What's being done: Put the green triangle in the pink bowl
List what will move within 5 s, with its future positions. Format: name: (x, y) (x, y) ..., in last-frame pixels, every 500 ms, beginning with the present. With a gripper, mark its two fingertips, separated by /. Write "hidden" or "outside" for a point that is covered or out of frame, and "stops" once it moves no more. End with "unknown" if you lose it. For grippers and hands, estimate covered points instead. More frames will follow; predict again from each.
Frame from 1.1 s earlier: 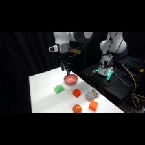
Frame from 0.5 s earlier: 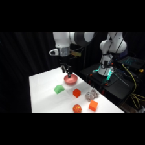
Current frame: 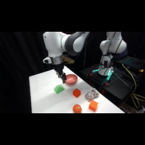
green triangular block: (59, 89) (59, 89) (59, 89) (59, 89) (59, 89) (59, 90) (60, 89) (60, 86) (62, 79) (66, 73) (67, 74)
black robot gripper: (64, 83)/(59, 77) (60, 83)/(56, 78) (59, 83)/(56, 78) (59, 86)/(56, 81) (60, 88)/(58, 84) (62, 89)/(60, 86) (65, 90)/(62, 87) (65, 86)/(63, 83) (67, 80)/(65, 77) (70, 74)/(68, 72) (71, 74)/(68, 71)

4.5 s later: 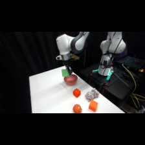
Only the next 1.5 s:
green triangular block: (66, 73) (67, 74) (67, 75) (68, 75)

